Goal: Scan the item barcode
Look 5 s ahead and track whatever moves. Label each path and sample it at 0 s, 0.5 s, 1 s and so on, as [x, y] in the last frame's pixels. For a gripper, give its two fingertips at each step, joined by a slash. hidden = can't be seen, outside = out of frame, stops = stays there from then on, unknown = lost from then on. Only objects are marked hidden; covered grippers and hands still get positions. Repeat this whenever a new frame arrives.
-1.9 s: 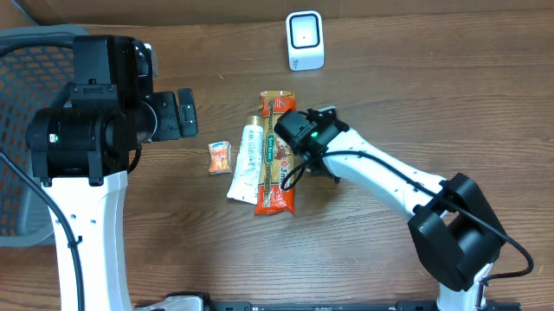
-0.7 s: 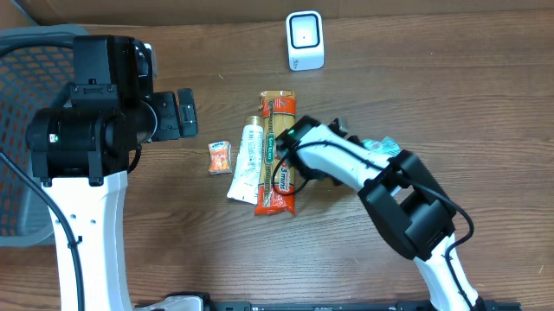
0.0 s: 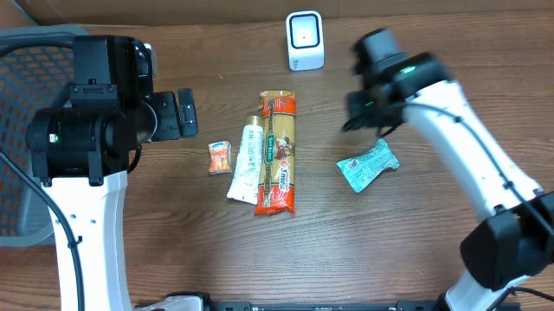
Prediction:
teal wipes packet: [368, 164] [368, 164] [368, 164] [365, 165] [366, 142] [362, 117] [345, 59] [330, 27] [319, 29] [313, 27] [309, 29]
robot's right gripper: [352, 120]/[374, 118] [390, 136]/[417, 135] [381, 151]/[399, 149] [378, 164]/[385, 165] [376, 152]/[376, 152] [381, 116]/[382, 116] [360, 69]/[361, 69] [339, 22]/[340, 21] [323, 30]/[323, 30] [320, 31]/[321, 30] [318, 30]/[318, 30]

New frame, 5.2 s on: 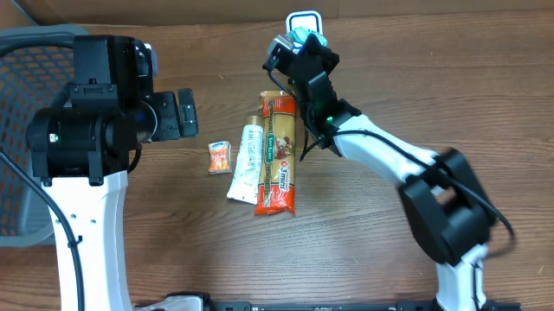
teal wipes packet: [307, 41] [364, 63] [465, 106] [464, 145] [469, 145] stops
spaghetti pack with orange ends: [277, 153] [277, 153] [277, 153] [277, 153] [277, 153] [277, 153] [277, 153] [287, 155] [344, 164] [354, 164] [323, 180]
robot's right gripper: [313, 40]/[313, 40] [385, 68]/[386, 68] [484, 117]/[484, 117] [473, 135]/[487, 160] [436, 89]/[455, 107] [298, 124]/[320, 129] [287, 141]/[301, 144] [286, 148]/[287, 149] [341, 153]/[342, 153] [357, 157]/[357, 157] [290, 189]/[311, 178]

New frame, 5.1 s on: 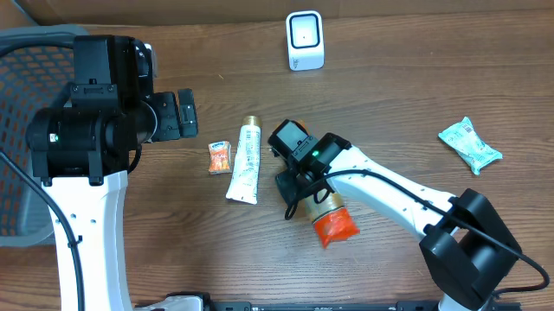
spaghetti pack with orange ends: [315, 184] [309, 186] [309, 186] [313, 180] [323, 159] [326, 124] [328, 124] [335, 129] [342, 134] stops
robot's right gripper: [285, 195]/[307, 182] [304, 163]/[333, 152] [301, 177]/[325, 168] [289, 233]/[312, 225] [329, 180]/[354, 182] [350, 119]/[369, 124] [276, 111]/[297, 117] [275, 135]/[293, 143] [317, 157]/[339, 168] [345, 123]/[372, 122] [346, 126]/[369, 122]

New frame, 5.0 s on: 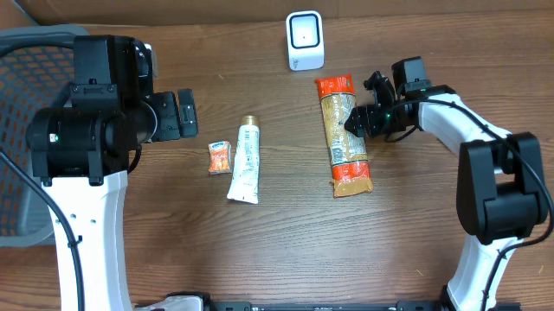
spaghetti pack with orange ends: [345, 136] [337, 138] [334, 152] [345, 151] [349, 97] [339, 89] [319, 47] [304, 29] [293, 21] [295, 26] [310, 43]
robot's right gripper: [347, 127]/[370, 123] [337, 128]/[353, 125] [336, 142]/[337, 142] [346, 133]/[347, 134] [356, 82]/[356, 83] [346, 72]/[346, 73] [302, 20]/[303, 20] outside [290, 25]/[291, 25] [292, 24]/[292, 24] [309, 43]/[310, 43]

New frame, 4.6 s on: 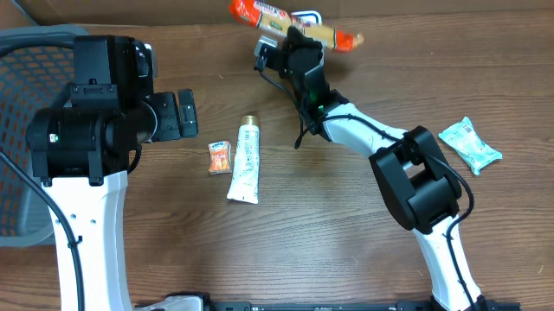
spaghetti pack with orange ends: [296, 27] [315, 49] [364, 94] [414, 139] [434, 157] stops
white tube with gold cap: [246, 162] [246, 162] [246, 162] [246, 162] [246, 162] [246, 161] [245, 161] [251, 156] [279, 133] [307, 102] [334, 42]
robot's right gripper: [294, 31]/[294, 31] [330, 45]/[330, 45] [409, 116]/[410, 116] [423, 138]/[442, 137] [363, 88]/[392, 92] [271, 135]/[294, 137] [249, 165]/[262, 167] [253, 166]/[253, 166] [282, 139]/[282, 139] [307, 125]/[307, 125] [340, 44]/[340, 44]

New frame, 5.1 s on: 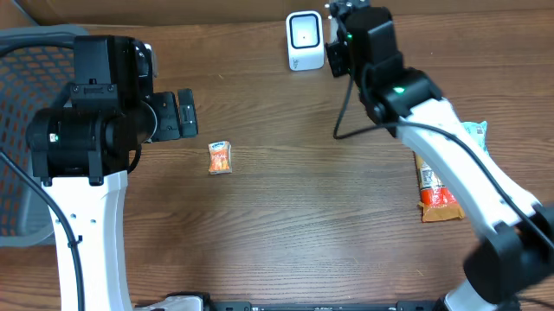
white tube with gold cap: [339, 30] [329, 32] [321, 35] [323, 45] [325, 56] [365, 120] [399, 165] [404, 165] stops
robot's right gripper: [345, 28]/[345, 28] [330, 24]/[330, 24] [331, 42]/[331, 42] [337, 33]/[337, 33] [331, 62]/[331, 62] [370, 145]/[370, 145] [392, 174]/[418, 170] [351, 121]/[382, 124] [264, 120]/[288, 118] [228, 148]/[248, 144] [222, 158]/[235, 155]

